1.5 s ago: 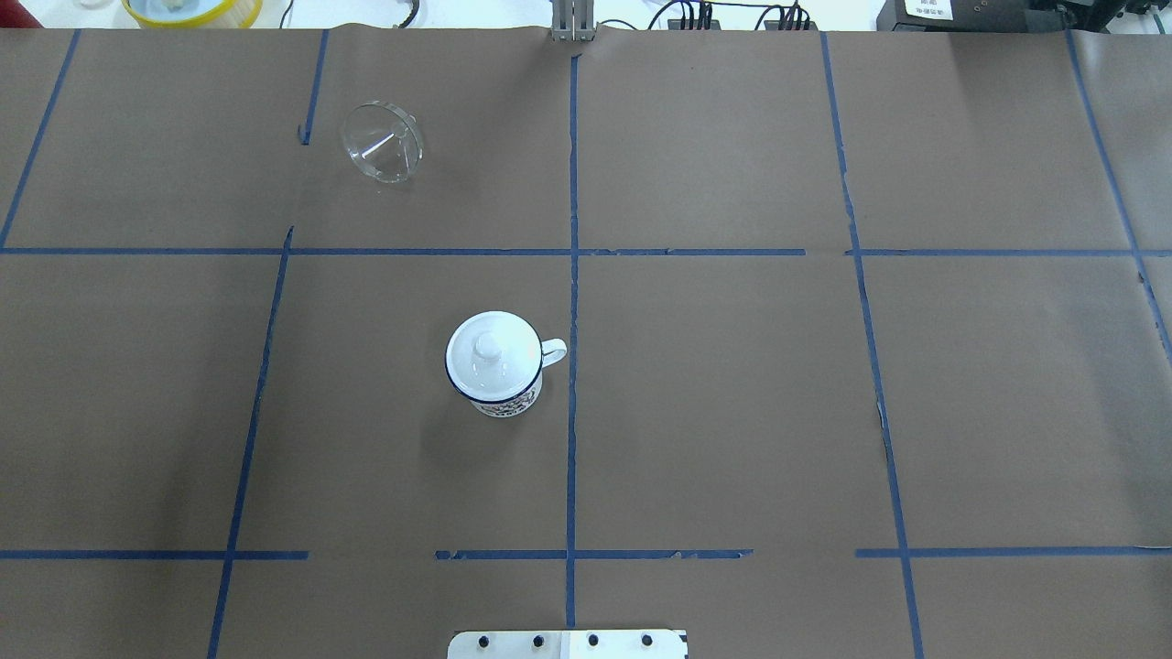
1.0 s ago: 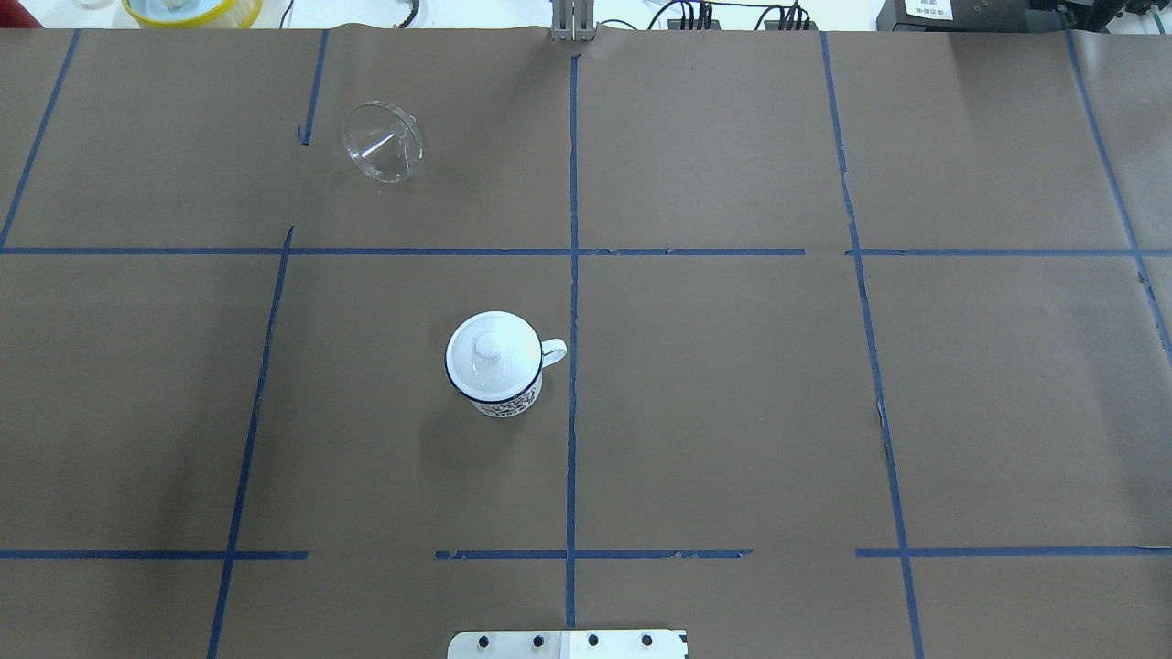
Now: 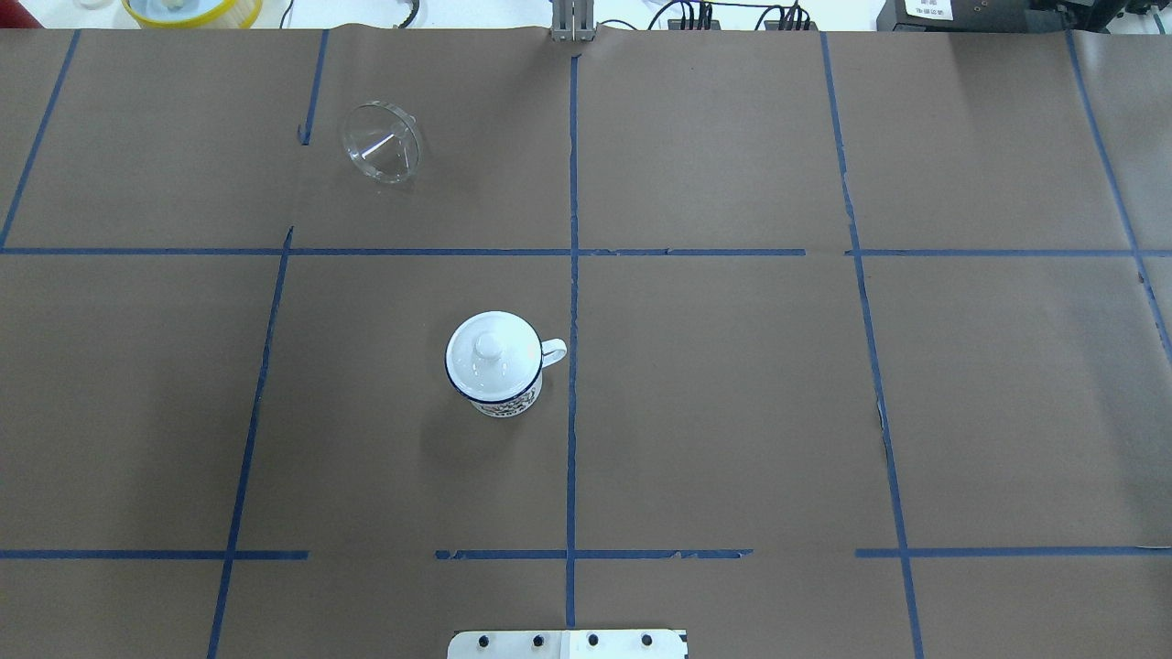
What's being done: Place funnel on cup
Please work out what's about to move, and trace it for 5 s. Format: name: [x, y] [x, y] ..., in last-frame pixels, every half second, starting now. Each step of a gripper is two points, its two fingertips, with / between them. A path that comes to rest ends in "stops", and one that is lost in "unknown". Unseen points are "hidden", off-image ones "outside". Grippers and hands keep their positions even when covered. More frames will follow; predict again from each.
robot's left gripper: outside [59, 52]/[133, 70] [287, 135]/[361, 127] [410, 241]/[492, 228] [434, 301]/[516, 291] [442, 331]/[522, 323] [447, 341]/[526, 334] [454, 342]/[532, 336] stops

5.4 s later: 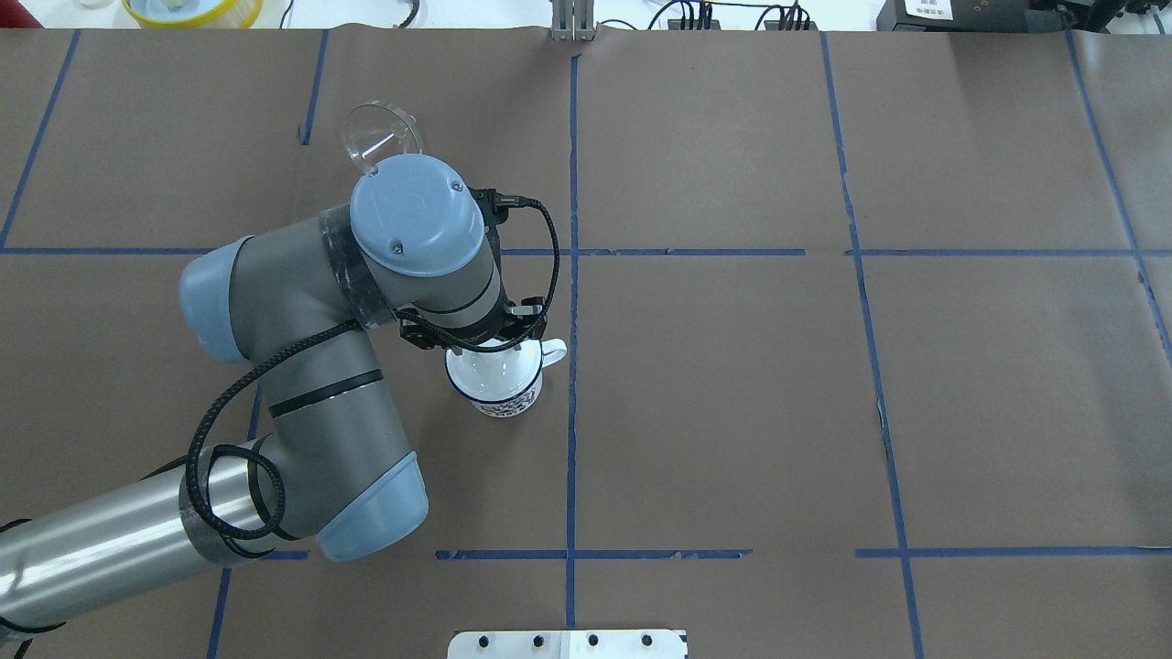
white lid with knob: [493, 355] [494, 356] [485, 354] [434, 340] [367, 328] [347, 341] [352, 349] [357, 356] stops
robot's left gripper: [460, 346]/[518, 341] [477, 346]/[509, 343] [469, 347]/[500, 345] [404, 305]/[437, 304] [321, 323]/[352, 325] [335, 331]/[363, 333] [336, 335]/[363, 337] [340, 343]/[367, 345] [339, 349]/[378, 353] [332, 309]/[404, 293] [381, 227]/[419, 164]

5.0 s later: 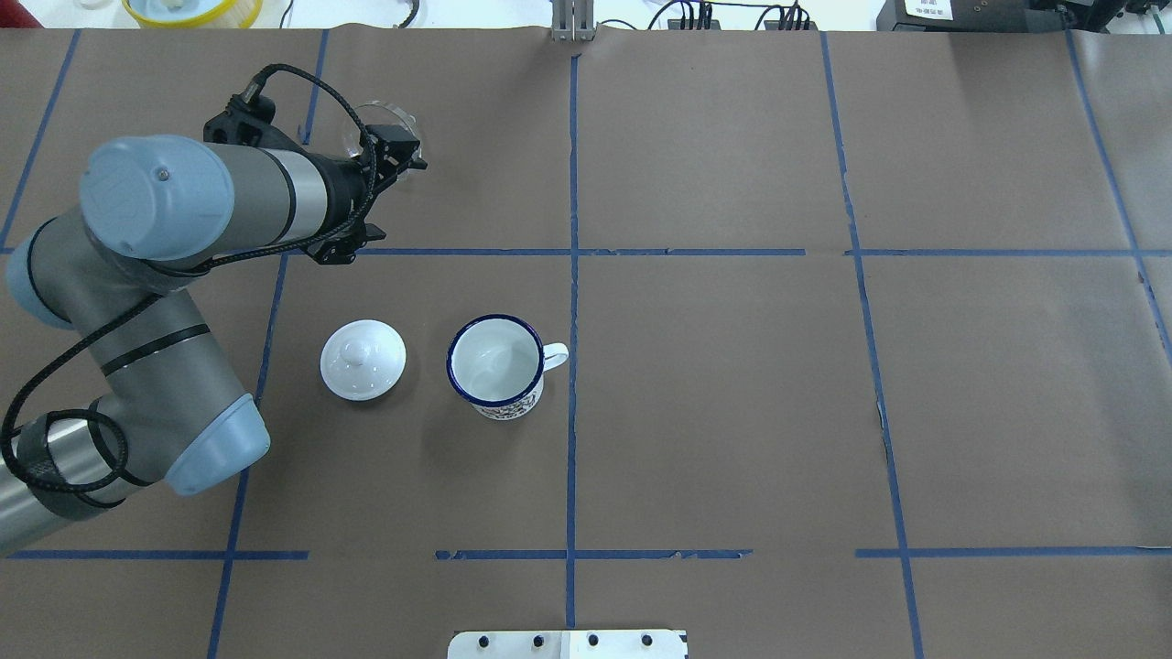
clear glass funnel: [383, 143] [383, 143] [383, 143] [383, 143] [383, 143] [383, 143] [385, 138] [397, 118] [425, 96] [431, 135] [438, 182]
robot's left gripper: [381, 226]/[419, 163] [376, 194]/[380, 127] [370, 172]/[370, 109] [375, 131]/[373, 71] [376, 124]/[374, 72] [376, 121]/[374, 78] [379, 106]/[379, 89] [389, 58]/[389, 56] [425, 35]/[426, 32] [443, 65]/[445, 62] [479, 172]/[482, 170]

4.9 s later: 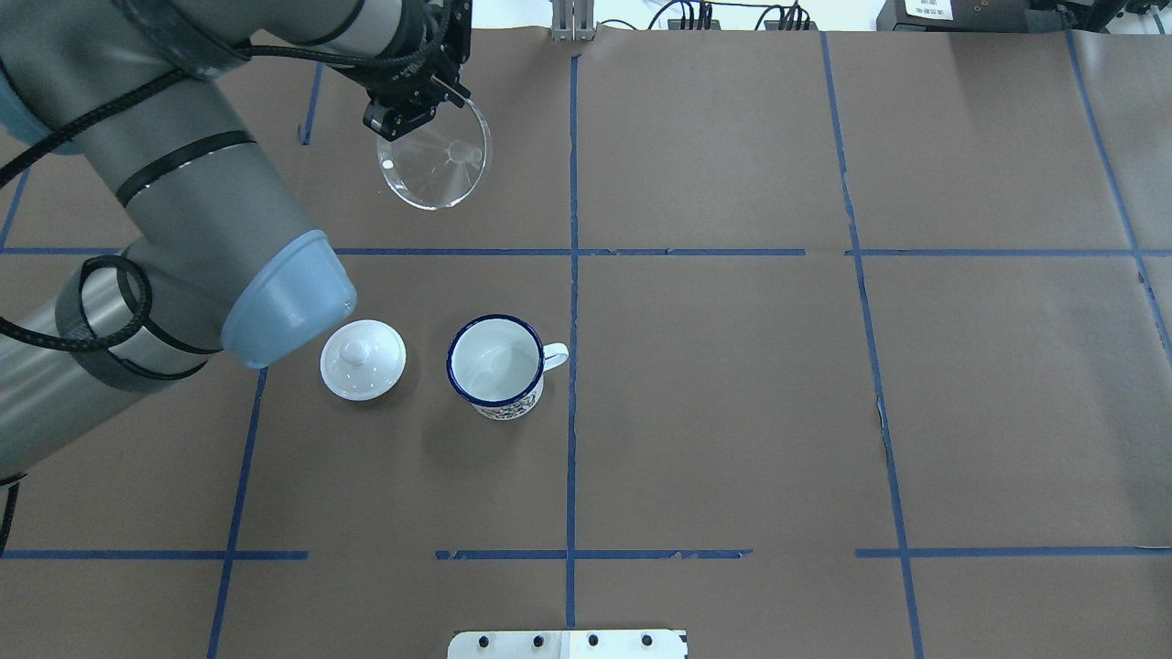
clear glass funnel: [434, 152] [450, 259] hidden hidden hidden hidden hidden hidden hidden [483, 364] [483, 364]
robot's left gripper: [472, 140]/[474, 137] [489, 241]/[491, 240] [523, 281]/[526, 280] [526, 287]/[529, 286] [525, 332]/[527, 331] [535, 349]/[537, 348] [529, 345]/[532, 345] [522, 347]/[524, 346] [514, 337]/[550, 326] [423, 297]/[505, 283] [210, 209]/[294, 218]

